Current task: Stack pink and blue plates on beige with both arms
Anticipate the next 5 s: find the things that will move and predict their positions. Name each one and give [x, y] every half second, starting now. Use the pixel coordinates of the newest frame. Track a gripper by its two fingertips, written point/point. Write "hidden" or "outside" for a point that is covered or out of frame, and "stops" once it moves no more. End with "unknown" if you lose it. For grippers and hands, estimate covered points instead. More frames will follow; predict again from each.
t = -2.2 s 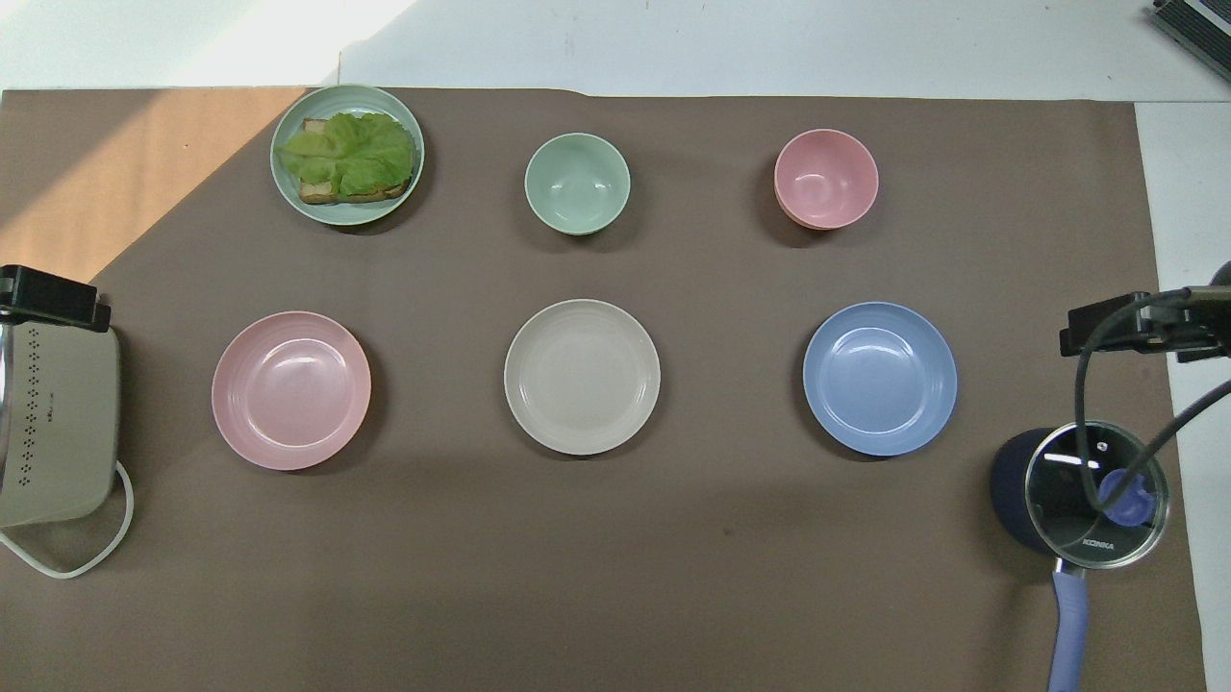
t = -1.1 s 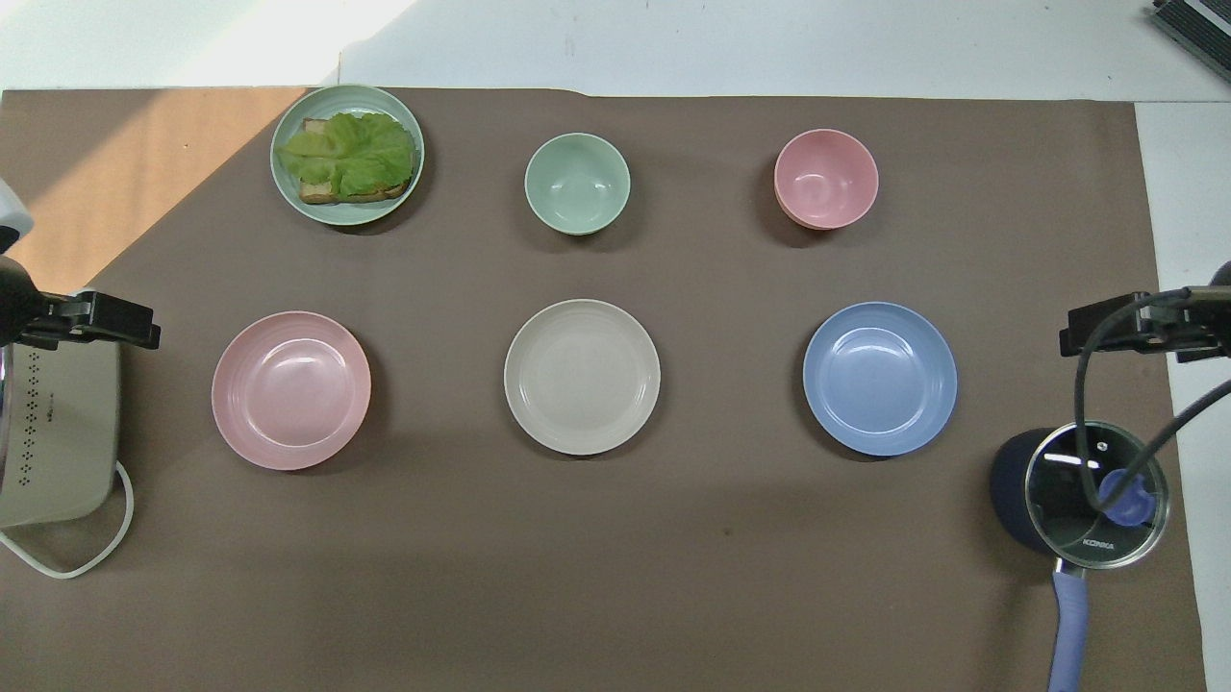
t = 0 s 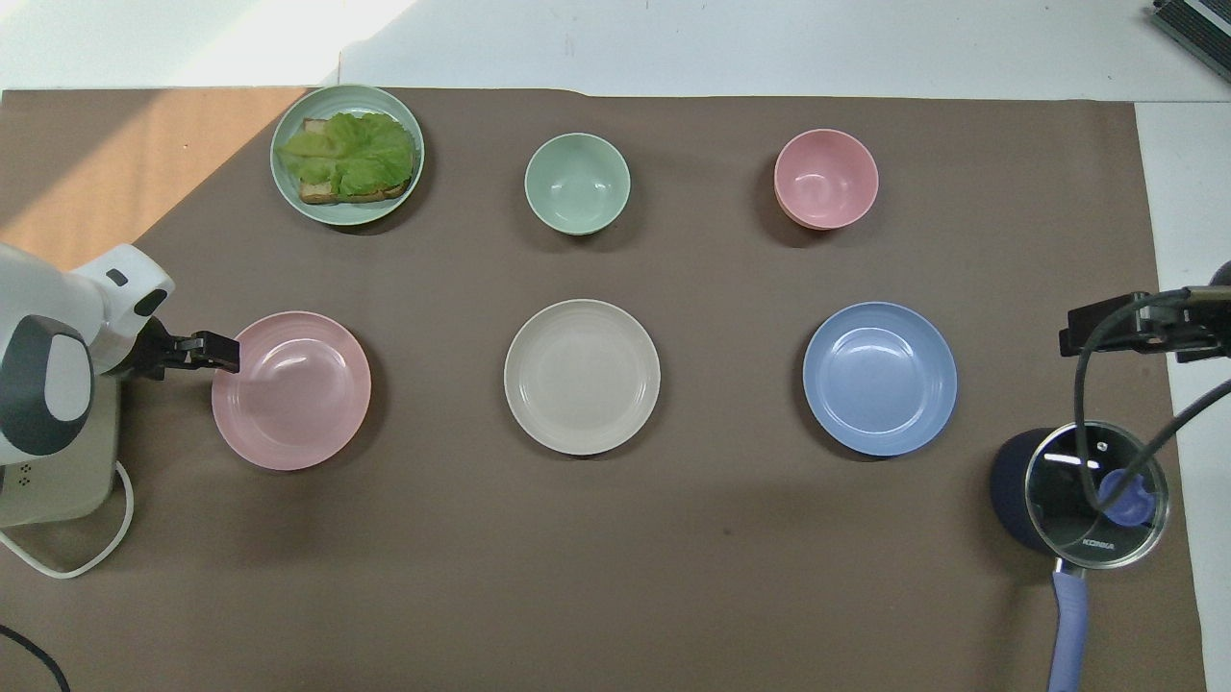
pink plate: [290, 390] [290, 390] [292, 393] [295, 401] [302, 397] [371, 382] [544, 367] [577, 374] stops
robot's left gripper: [230, 360]/[159, 368] [243, 396]/[175, 405] [224, 409]/[209, 411] [212, 417]/[208, 417] [232, 402]/[228, 403] [397, 405]/[393, 407] [494, 396]/[490, 398] [496, 368]/[443, 397] [367, 317]/[294, 341] [226, 286]/[140, 292] [114, 266]/[8, 268]

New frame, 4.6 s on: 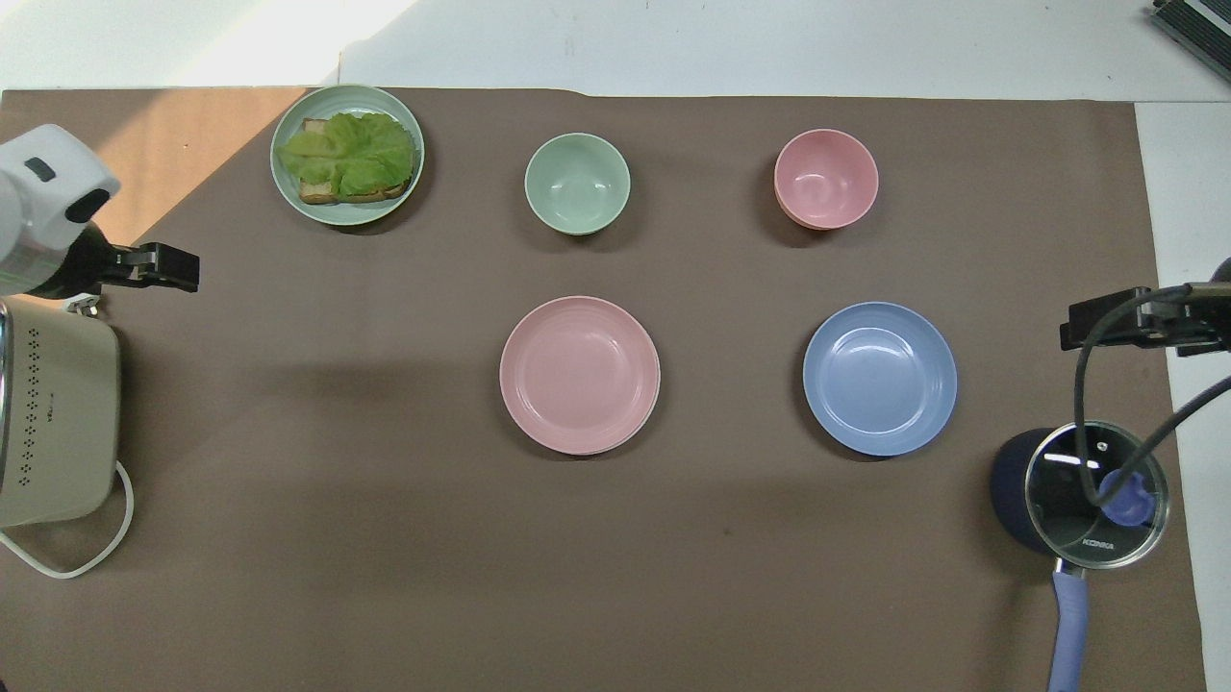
blue plate: [879, 379] [879, 379] [879, 379] [879, 379] [879, 379] [879, 379] [877, 370] [818, 353] [736, 343] [638, 359] [580, 375]
robot's left gripper: [190, 280]/[99, 283] [109, 264]/[1, 265] [95, 283]/outside [95, 285]/outside [96, 286]/outside [96, 287]/outside [94, 290]/outside [103, 299]/outside stops
robot's right gripper: [1181, 342]/[1069, 336] [1157, 335]/[1053, 327] [1070, 338]/[989, 338] [1016, 347]/[951, 349] [990, 360]/[935, 361] [976, 366]/[937, 366] [947, 365]/[943, 365] [917, 339]/[913, 339] [758, 342]/[754, 341] [671, 367]/[667, 367] [665, 370]/[653, 369]

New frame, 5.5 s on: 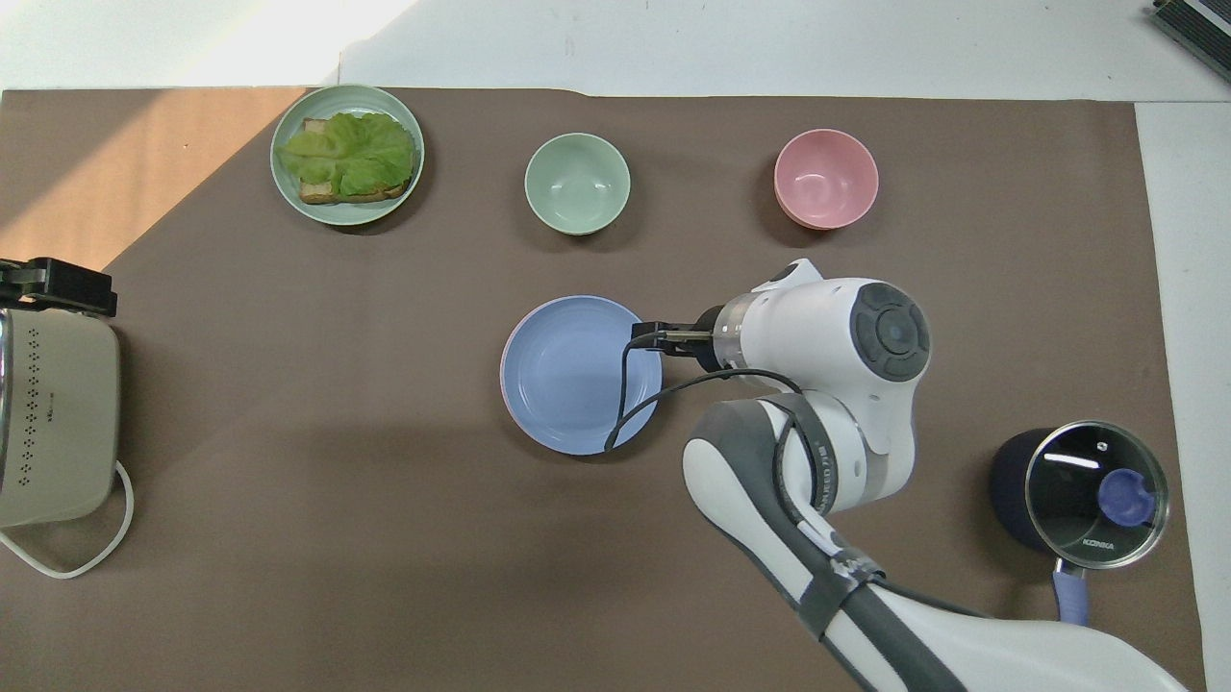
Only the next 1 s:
robot's right gripper: [706, 348]/[645, 341] [921, 309]/[843, 299] [1119, 322]/[1017, 306]

